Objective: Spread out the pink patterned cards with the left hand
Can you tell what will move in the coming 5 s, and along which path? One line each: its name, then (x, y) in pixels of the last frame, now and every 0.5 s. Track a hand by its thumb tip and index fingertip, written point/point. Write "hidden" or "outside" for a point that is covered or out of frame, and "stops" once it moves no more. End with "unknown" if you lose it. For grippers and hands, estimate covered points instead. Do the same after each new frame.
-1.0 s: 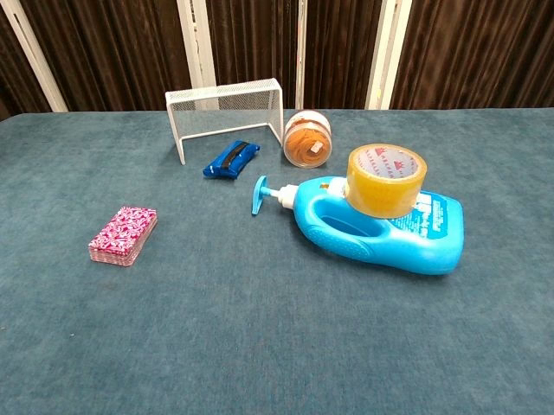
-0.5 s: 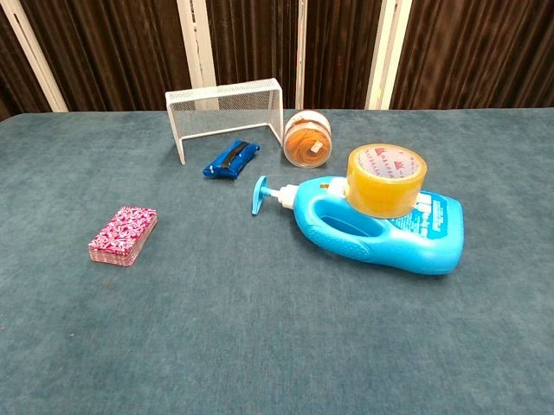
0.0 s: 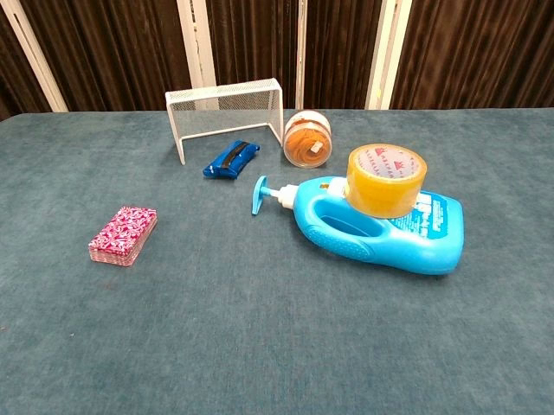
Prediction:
pink patterned card stack: (123, 232) (123, 232) (124, 231) (126, 225) (116, 226) (128, 274) (130, 291) (130, 294) (130, 294) (136, 292) (144, 279)
pink patterned card stack: (124, 237) (124, 237) (125, 236) (126, 230) (118, 230) (130, 277) (133, 294) (133, 297) (133, 297) (136, 297) (140, 297)
left hand: outside (56, 260)/(114, 187) (99, 262)/(146, 198) (111, 252)/(149, 201) (99, 256)/(144, 200) (108, 306)/(162, 246) (101, 320)/(170, 241) (87, 305)/(157, 227) (97, 324)/(162, 258) (111, 324)/(168, 263) (122, 310)/(173, 250)

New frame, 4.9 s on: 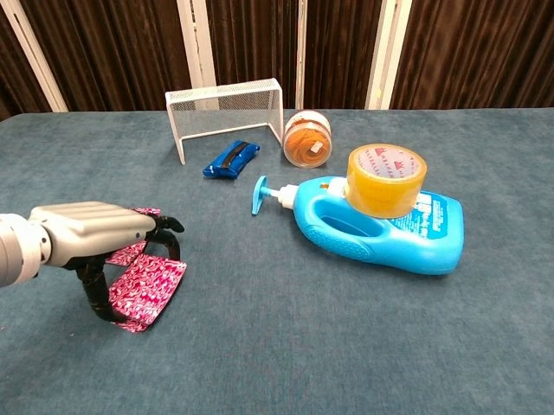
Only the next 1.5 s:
pink patterned card stack: (146, 288) (135, 242) (36, 269) (29, 289)
left hand: (125, 319)/(176, 259) (112, 274)/(164, 214) (7, 303)/(73, 239) (0, 298)/(61, 229)

